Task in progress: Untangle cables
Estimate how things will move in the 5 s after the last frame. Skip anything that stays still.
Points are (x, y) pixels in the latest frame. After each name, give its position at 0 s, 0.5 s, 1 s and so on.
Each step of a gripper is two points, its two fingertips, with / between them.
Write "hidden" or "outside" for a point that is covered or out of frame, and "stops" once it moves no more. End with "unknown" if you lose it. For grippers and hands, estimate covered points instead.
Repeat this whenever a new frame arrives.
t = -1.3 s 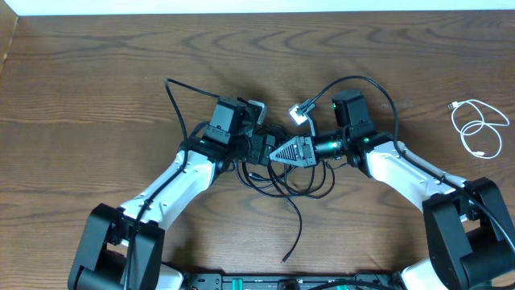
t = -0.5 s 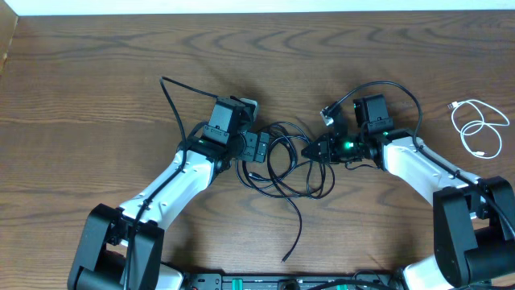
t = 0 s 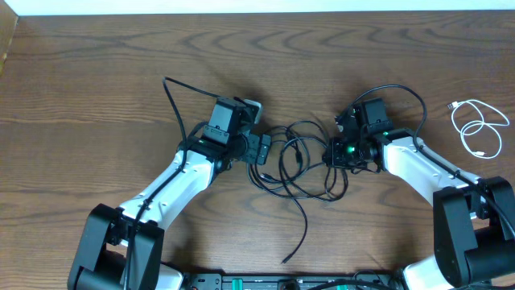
long black cable with slim plugs: (296, 160) (297, 160) (298, 160) (299, 160) (299, 160) (299, 160) (299, 160) (299, 160) (300, 160) (307, 151) (314, 141)
robot's left gripper: (242, 134)/(270, 145) (249, 136)/(275, 147) (264, 142)/(266, 143) (251, 136)/(261, 140) (243, 130)/(275, 143) (262, 137)/(269, 140) (265, 139)/(266, 139) (254, 136)/(275, 146) (262, 144)/(263, 145) stops
robot's right gripper: (324, 158)/(324, 158) (328, 158)/(328, 158) (328, 159)/(328, 159) (327, 161)/(327, 161) (327, 161)/(327, 161) (325, 160)/(325, 160) (324, 160)/(324, 160) (324, 160)/(324, 160) (323, 160)/(323, 160) (304, 137)/(304, 137) (363, 105)/(363, 105)

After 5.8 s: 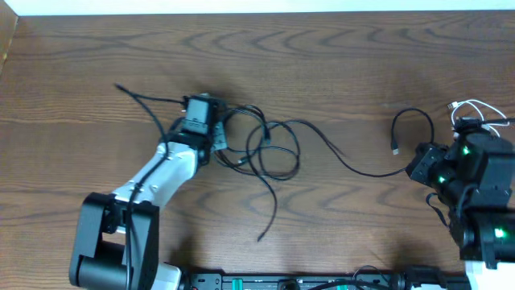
black cable with large USB plug: (257, 161) (238, 153) (238, 153) (238, 153) (238, 153) (238, 153) (238, 153) (240, 153) (242, 152) (243, 152) (251, 150)
long black cable with slim plugs: (302, 141) (278, 145) (271, 148) (271, 148) (271, 148) (271, 148) (271, 148) (272, 149) (274, 149) (275, 150) (283, 158)
robot's left gripper: (205, 133)/(206, 133) (192, 136)/(193, 135) (195, 137)/(196, 136) (195, 138)/(196, 137) (195, 138)/(196, 137) (195, 138)/(197, 136) (195, 138)/(198, 136) (209, 134)/(216, 131) (208, 134)/(216, 130) (208, 134)/(216, 130) (204, 134)/(210, 131)
robot's right gripper: (420, 147)/(420, 147) (407, 161)/(407, 161) (386, 173)/(386, 173) (350, 161)/(373, 171) (361, 140)/(394, 152) (341, 119)/(361, 123) (285, 120)/(307, 116) (262, 123)/(288, 111) (265, 124)/(289, 111) (277, 127)/(282, 124) (295, 138)/(295, 138)

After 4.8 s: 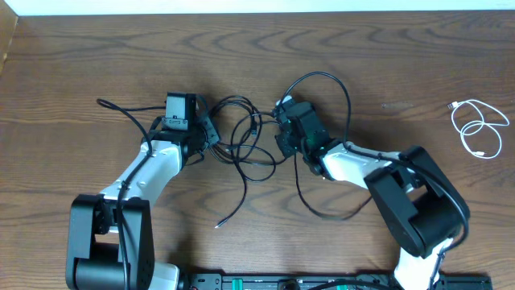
black cable with large USB plug: (245, 151) (259, 149) (261, 150) (277, 141) (294, 132) (337, 116) (340, 130) (325, 141) (311, 147) stops
long black cable with slim plugs: (277, 153) (291, 165) (291, 168) (293, 167) (295, 165) (319, 161) (317, 167) (307, 169) (298, 168) stops
robot's left gripper: (205, 134)/(213, 130) (200, 136)/(214, 130) (210, 135)/(234, 129) (217, 137)/(229, 134) (211, 135)/(223, 132) (210, 135)/(222, 132) (210, 135)/(222, 132) (204, 136)/(216, 132) (201, 136)/(213, 132) stops
robot's right gripper: (284, 129)/(284, 129) (301, 126)/(301, 126) (305, 131)/(305, 131) (306, 123)/(306, 123) (341, 115)/(341, 115) (406, 96)/(406, 96) (412, 124)/(412, 124) (393, 152)/(395, 153) (370, 158)/(400, 175) (353, 162)/(371, 172) (323, 178)/(337, 189)

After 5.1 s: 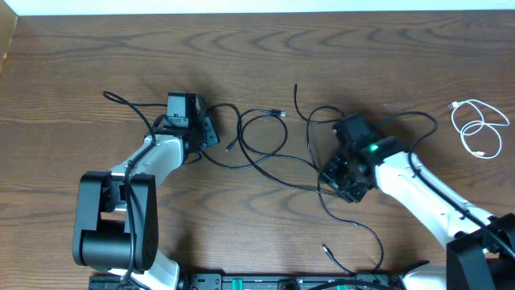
black cable with large USB plug: (311, 147) (314, 148) (298, 139) (291, 136) stops
robot's left gripper: (199, 136)/(214, 131) (199, 137)/(214, 131) (198, 136)/(219, 128) (205, 136)/(226, 128) (206, 136)/(226, 128) (206, 136)/(226, 128) (206, 136)/(226, 128) (213, 134)/(231, 127) stops
robot's right gripper: (322, 182)/(334, 193) (327, 194)/(330, 199) (328, 192)/(328, 192) (328, 154)/(328, 154) (354, 137)/(354, 137) (361, 142)/(366, 145) (353, 146)/(362, 150) (345, 152)/(355, 158) (322, 154)/(346, 166) (302, 164)/(336, 170) (303, 171)/(327, 175)

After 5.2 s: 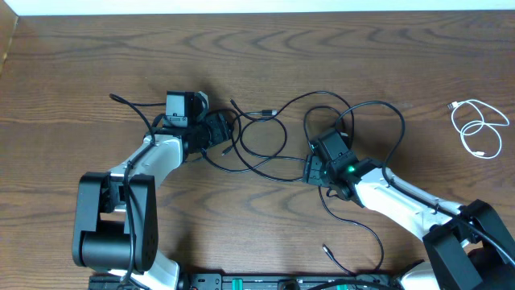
black cable with large USB plug: (291, 135) (291, 135) (291, 134) (291, 133) (290, 132) (295, 134) (306, 136) stops
long black cable with slim plugs: (296, 169) (296, 169) (296, 167) (301, 153) (314, 132) (335, 114) (354, 91) (349, 111) (351, 126) (348, 146) (348, 151)
robot's left gripper: (213, 134)/(232, 127) (213, 134)/(232, 127) (217, 132)/(236, 125) (239, 128)/(254, 126) (226, 132)/(245, 129) (220, 133)/(241, 130) stops
robot's right gripper: (306, 168)/(331, 174) (309, 157)/(331, 161) (319, 163)/(319, 163) (309, 106)/(309, 106) (340, 64)/(340, 64) (382, 31)/(382, 31) outside (393, 60)/(393, 60) (403, 123)/(403, 123) (399, 157)/(399, 157) (412, 170)/(412, 170)

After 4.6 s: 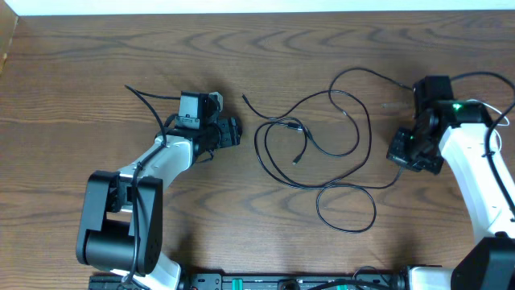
robot's right gripper: (402, 163)/(402, 163) (414, 170)/(416, 171) (390, 161)/(429, 181) (345, 153)/(381, 169) (314, 174)/(350, 178) (316, 189)/(336, 186) (327, 195)/(349, 191) (326, 198)/(355, 192) (336, 205)/(357, 197) (332, 195)/(360, 185) (334, 195)/(347, 190)

